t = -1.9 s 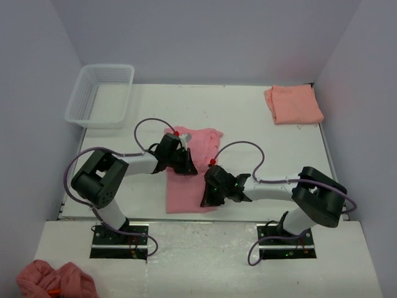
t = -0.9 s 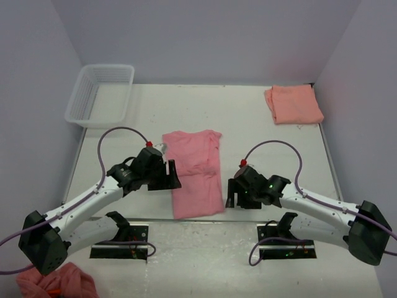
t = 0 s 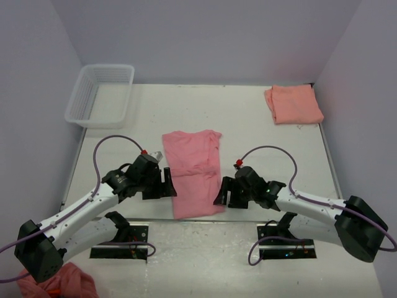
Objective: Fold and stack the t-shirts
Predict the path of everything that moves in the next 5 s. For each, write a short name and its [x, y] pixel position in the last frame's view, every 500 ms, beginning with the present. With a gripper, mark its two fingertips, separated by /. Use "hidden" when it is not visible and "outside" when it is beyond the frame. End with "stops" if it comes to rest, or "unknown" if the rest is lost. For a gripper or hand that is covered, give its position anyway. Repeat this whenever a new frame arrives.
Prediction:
pink t-shirt: [195, 173] [195, 173] [194, 173] [194, 173] [194, 173] [194, 173] [194, 173] [195, 178] [196, 180] [197, 181] [197, 171]
robot's left gripper: [161, 196]/[176, 194] [159, 198]/[175, 196] [158, 203]/[174, 201] [160, 210]/[175, 209] [161, 214]/[176, 212] [171, 213]/[178, 212] [178, 213]/[178, 213] [173, 211]/[173, 211] [170, 214]/[170, 214] [170, 209]/[170, 209] [172, 196]/[172, 196]
robot's right gripper: [214, 203]/[228, 206] [212, 205]/[223, 207] [213, 210]/[217, 211] [211, 211]/[211, 211] [212, 210]/[212, 210] [213, 211]/[213, 211] [213, 211]/[213, 211] [218, 217]/[218, 217] [219, 221]/[219, 221] [221, 219]/[221, 219] [220, 203]/[220, 203]

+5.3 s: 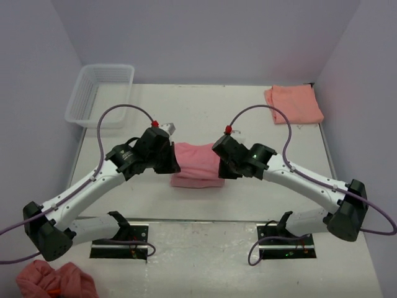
pink t-shirt: [197, 165] [196, 161] [195, 159] stops
robot's left gripper: [179, 170]/[179, 170] [176, 140]/[176, 140] [178, 145]/[178, 145] [172, 135]/[180, 134] [176, 124]/[180, 124] [202, 142]/[202, 142] [199, 139]/[199, 139] [190, 142]/[190, 142] [183, 133]/[183, 133] [183, 161]/[183, 161] [174, 180]/[174, 180]
robot's right gripper: [221, 175]/[221, 175] [216, 151]/[216, 151] [210, 143]/[210, 143] [205, 143]/[216, 142] [216, 134]/[217, 134] [209, 154]/[209, 154] [206, 165]/[206, 165] [206, 169]/[206, 169] [201, 146]/[201, 146] [211, 148]/[211, 148] [216, 158]/[216, 158]

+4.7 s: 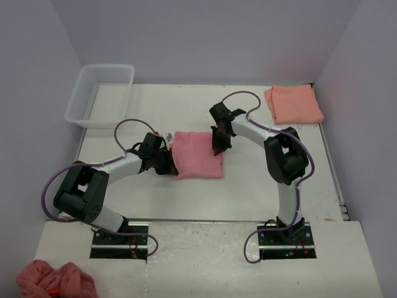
robot's left gripper: [178, 173]/[178, 173] [174, 181]/[174, 181] [171, 185]/[171, 185] [175, 166]/[175, 166] [186, 157]/[186, 157] [186, 159]/[186, 159] [184, 159]/[184, 159] [184, 159]/[184, 159] [185, 159]/[185, 159] [184, 160]/[184, 160] [179, 142]/[181, 142]
robot's right gripper: [215, 154]/[215, 154] [216, 159]/[216, 159] [217, 158]/[221, 159] [214, 152]/[232, 153] [219, 163]/[236, 167] [216, 162]/[231, 167] [213, 162]/[226, 168] [207, 161]/[219, 168] [205, 164]/[211, 167] [208, 165]/[208, 165] [220, 152]/[221, 152]

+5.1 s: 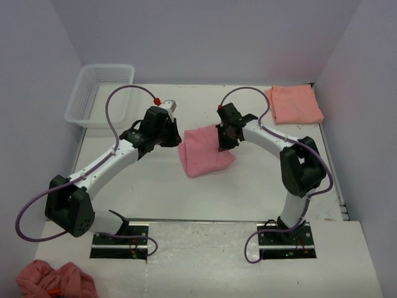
pink t-shirt: [205, 151] [218, 130] [237, 118] [263, 100] [272, 96] [278, 94] [283, 95] [286, 94] [287, 94] [292, 104] [295, 103]
robot's left gripper: [179, 140]/[181, 140] [178, 147]/[180, 147] [178, 152]/[180, 152] [179, 160]/[180, 160] [179, 163]/[181, 163] [179, 164]/[181, 164] [179, 165]/[181, 166] [180, 166]/[182, 166] [181, 166]/[182, 166] [182, 168]/[183, 168] [184, 171]/[185, 171]
robot's right gripper: [221, 150]/[222, 150] [227, 126]/[227, 126] [251, 112]/[251, 112] [267, 92]/[267, 92] [281, 88]/[281, 88] [287, 87]/[287, 87] [291, 89]/[291, 89] [294, 87]/[294, 87] [296, 86]/[296, 86] [300, 100]/[301, 100] [308, 100]/[308, 100]

